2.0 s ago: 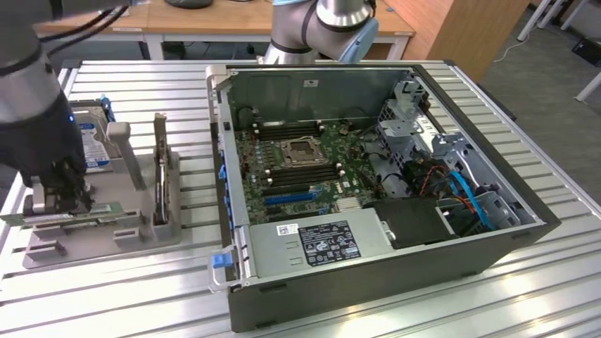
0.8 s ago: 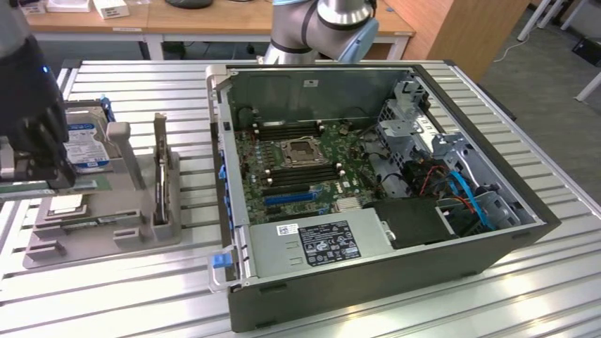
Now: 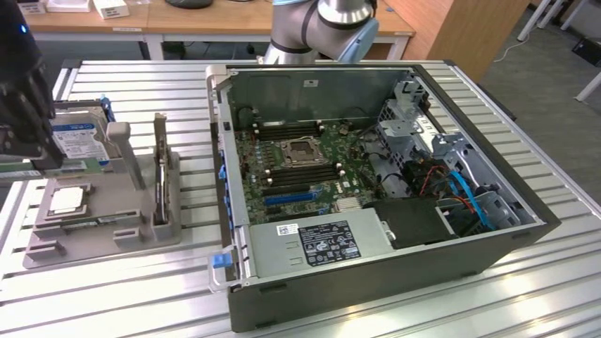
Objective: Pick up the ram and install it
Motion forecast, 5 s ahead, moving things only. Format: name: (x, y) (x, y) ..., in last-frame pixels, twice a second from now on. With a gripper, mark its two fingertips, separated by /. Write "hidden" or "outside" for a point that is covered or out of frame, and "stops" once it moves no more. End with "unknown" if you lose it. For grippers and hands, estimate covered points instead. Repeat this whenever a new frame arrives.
green RAM stick: (31, 170) (24, 159) (19, 153) (19, 152) (30, 151) (43, 150) (59, 149) (79, 148) (100, 146) (122, 144) (144, 143)
black robot gripper: (48, 169)/(50, 165) (40, 158)/(42, 155) (35, 152)/(37, 148) (35, 151)/(37, 147) (45, 150)/(47, 146) (62, 148)/(63, 144) (82, 146)/(83, 143) (104, 145)/(105, 141) (125, 143)/(126, 139) (146, 141)/(147, 138) (166, 140)/(167, 136)

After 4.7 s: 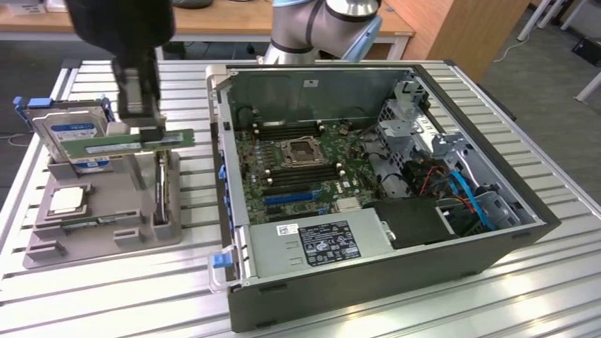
green RAM stick: (130, 144) (153, 142) (175, 141) (195, 139) (215, 137) (234, 136) (253, 134) (271, 132) (287, 131) (302, 130) (316, 130)
black robot gripper: (151, 141)/(152, 137) (175, 139)/(176, 135) (197, 137)/(198, 134) (218, 136)/(218, 132) (236, 135)/(236, 131) (254, 134)/(254, 130) (273, 132)/(273, 128) (291, 131)/(291, 127) (308, 130)/(308, 126) (323, 129)/(323, 125) (338, 128)/(338, 124)

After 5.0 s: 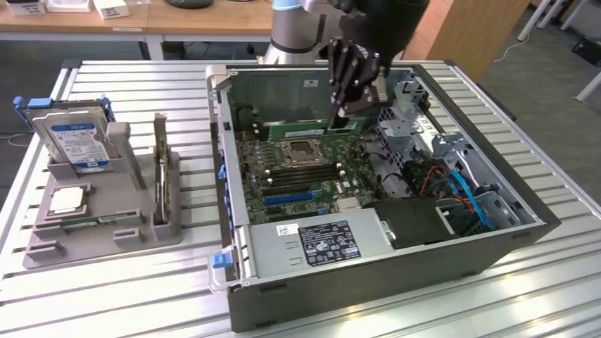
green RAM stick: (316, 130) (321, 129) (326, 129) (331, 129) (331, 129) (328, 125) (326, 121) (323, 118) (321, 114) (318, 111) (316, 108)
black robot gripper: (338, 128)/(338, 124) (343, 127)/(343, 124) (348, 127)/(347, 123) (353, 127)/(352, 123) (353, 127)/(352, 123) (349, 123)/(349, 119) (347, 119)/(346, 115) (344, 116)/(343, 112) (341, 112)/(340, 108) (338, 109)/(337, 105) (335, 105)/(334, 101)

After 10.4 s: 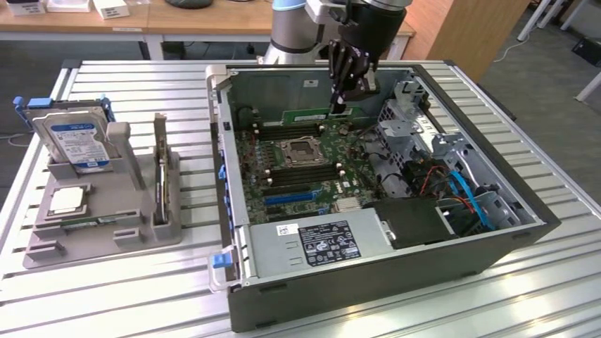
green RAM stick: (321, 116) (321, 116) (321, 117) (321, 118) (320, 122) (318, 126) (317, 130) (316, 133) (316, 136) (314, 138) (312, 141)
black robot gripper: (337, 114)/(336, 110) (337, 114)/(336, 110) (338, 115)/(337, 111) (339, 116)/(338, 113) (338, 120)/(337, 116) (336, 124)/(335, 120) (335, 128)/(334, 124) (334, 131)/(333, 128) (333, 134)/(332, 131) (332, 136)/(331, 133) (331, 139)/(330, 135)

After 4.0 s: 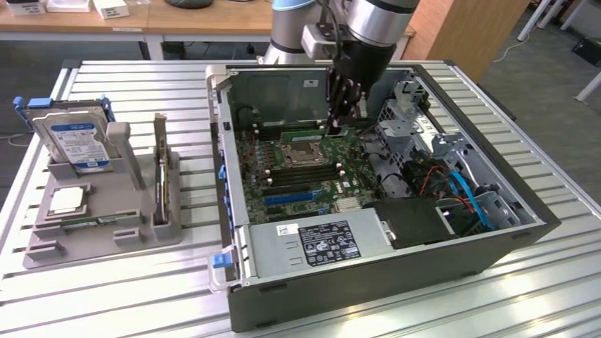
green RAM stick: (316, 136) (314, 138) (312, 141) (311, 143) (309, 145) (309, 148) (309, 151) (310, 155) (310, 158) stops
black robot gripper: (333, 134)/(332, 131) (332, 136)/(331, 133) (331, 139)/(330, 135) (329, 141)/(328, 137) (328, 143)/(327, 139) (328, 146)/(327, 142) (328, 149)/(327, 146) (328, 153)/(327, 149) stops

